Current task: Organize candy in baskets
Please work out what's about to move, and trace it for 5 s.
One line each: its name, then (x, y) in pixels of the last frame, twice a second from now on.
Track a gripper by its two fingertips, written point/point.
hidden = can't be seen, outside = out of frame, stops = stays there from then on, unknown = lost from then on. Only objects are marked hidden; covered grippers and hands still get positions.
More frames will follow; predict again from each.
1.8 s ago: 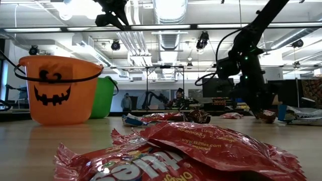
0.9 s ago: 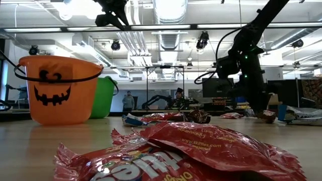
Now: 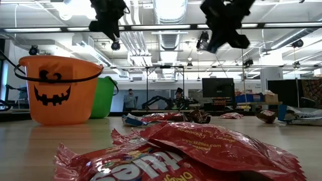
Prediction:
blue and silver candy packet: (208, 48) (174, 45) (149, 39) (125, 34) (102, 30) (89, 36) (92, 42) (93, 44) (92, 44) (92, 44) (94, 48)
robot's left gripper: (115, 41)/(118, 38) (115, 36)/(117, 31) (106, 25)/(108, 19) (103, 23)/(104, 18) (101, 23)/(102, 18) (99, 21)/(101, 16) (99, 21)/(100, 15) (99, 21)/(100, 15) (99, 20)/(101, 15) stops
robot's right gripper: (208, 50)/(208, 50) (171, 47)/(171, 47) (137, 34)/(138, 35) (118, 31)/(119, 31) (95, 30)/(95, 30) (81, 36)/(81, 36) (86, 41)/(88, 43) (86, 43)/(88, 45) (86, 43)/(88, 44) (86, 43)/(87, 45) (88, 47)/(89, 49)

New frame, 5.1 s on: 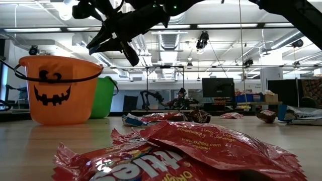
blue and silver candy packet: (94, 49) (94, 54) (93, 56) (93, 55) (92, 55) (91, 54) hidden hidden hidden hidden hidden
robot's left gripper: (101, 20)/(103, 14) (101, 20)/(103, 14) (99, 21)/(101, 15) (99, 21)/(101, 15) (98, 21)/(101, 15) (98, 21)/(101, 15) (100, 22)/(102, 16) (107, 32)/(110, 27) (124, 39)/(127, 34) (128, 36)/(130, 32) (129, 36)/(131, 32)
robot's right gripper: (89, 48)/(90, 50) (86, 55)/(87, 57) (87, 54)/(88, 56) (88, 55)/(89, 57) (88, 46)/(91, 53) (87, 42)/(91, 52) (102, 52)/(107, 61) (174, 75)/(178, 76) (191, 91)/(194, 90) (203, 99)/(207, 99) (210, 100)/(216, 101)

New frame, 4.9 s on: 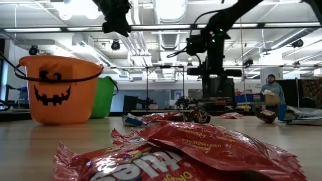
red candy packet: (231, 116) (231, 116) (231, 116) (232, 115) (232, 115) (231, 115) (221, 96) (198, 51) (188, 32) (186, 22) (186, 22)
robot's left gripper: (128, 36)/(130, 33) (126, 38)/(128, 34) (125, 38)/(127, 35) (125, 38)/(127, 35) (125, 38)/(127, 35) (124, 38)/(126, 35) (123, 38)/(125, 35) (132, 20)/(132, 13) (146, 11)/(146, 3) (160, 13)/(161, 5) (168, 15)/(169, 7)
robot's right gripper: (209, 97)/(214, 97) (222, 100)/(229, 100) (229, 107)/(240, 106) (229, 114)/(240, 114) (235, 130)/(246, 129) (239, 129)/(239, 129) (221, 95)/(221, 95) (194, 52)/(195, 52) (185, 34)/(185, 34) (183, 23)/(183, 23) (183, 23)/(183, 23)

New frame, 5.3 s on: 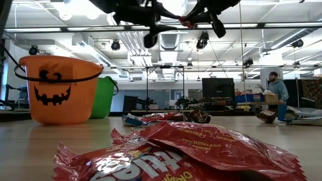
red candy packet: (186, 22) (186, 22) (186, 21) (186, 20) (186, 22) (183, 24) (149, 21) hidden hidden hidden hidden
robot's left gripper: (177, 27)/(179, 19) (185, 17)/(186, 9) (185, 21)/(185, 13) (185, 18)/(185, 15) (184, 18)/(184, 18) (182, 19)/(182, 19) (156, 26)/(156, 26) outside outside outside outside
robot's right gripper: (182, 23)/(183, 24) (184, 26)/(185, 26) (184, 23)/(184, 24) (183, 21)/(184, 21) (186, 25)/(187, 27) (192, 31)/(199, 39) (208, 42)/(216, 49) (210, 44)/(220, 51) (210, 42)/(220, 50) (214, 37)/(224, 46) (232, 45)/(242, 52)

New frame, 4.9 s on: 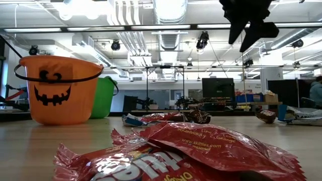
robot's left gripper: outside outside outside outside outside outside outside (93, 1)/outside outside outside outside
robot's right gripper: (232, 45)/(241, 52) (233, 44)/(241, 52) (230, 43)/(238, 51) (219, 38)/(225, 46) (219, 40)/(227, 48) (216, 55)/(224, 61) (202, 69)/(211, 74) (182, 70)/(190, 77) (167, 94)/(178, 99) (170, 102)/(181, 107) (164, 111)/(176, 116)

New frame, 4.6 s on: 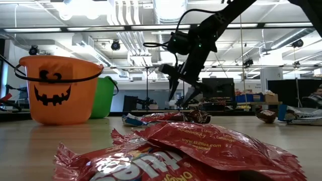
red candy packet: (170, 116) (170, 116) (170, 116) (169, 108) (166, 88) (163, 43) (166, 27) (170, 32) (169, 25) (170, 22) (173, 21)
robot's left gripper: outside outside outside outside outside outside (121, 10)/(123, 8) (124, 2)/(126, 0) (132, 9)/(136, 6) (153, 5)/(156, 1) (154, 9)/(161, 1)
robot's right gripper: (169, 102)/(180, 107) (164, 113)/(176, 119) (166, 119)/(174, 122) (173, 119)/(174, 119) (169, 88)/(169, 88) (164, 45)/(164, 45) (166, 29)/(166, 29) (171, 34)/(171, 34) (170, 30)/(170, 30) (173, 30)/(173, 30) (174, 23)/(174, 23)

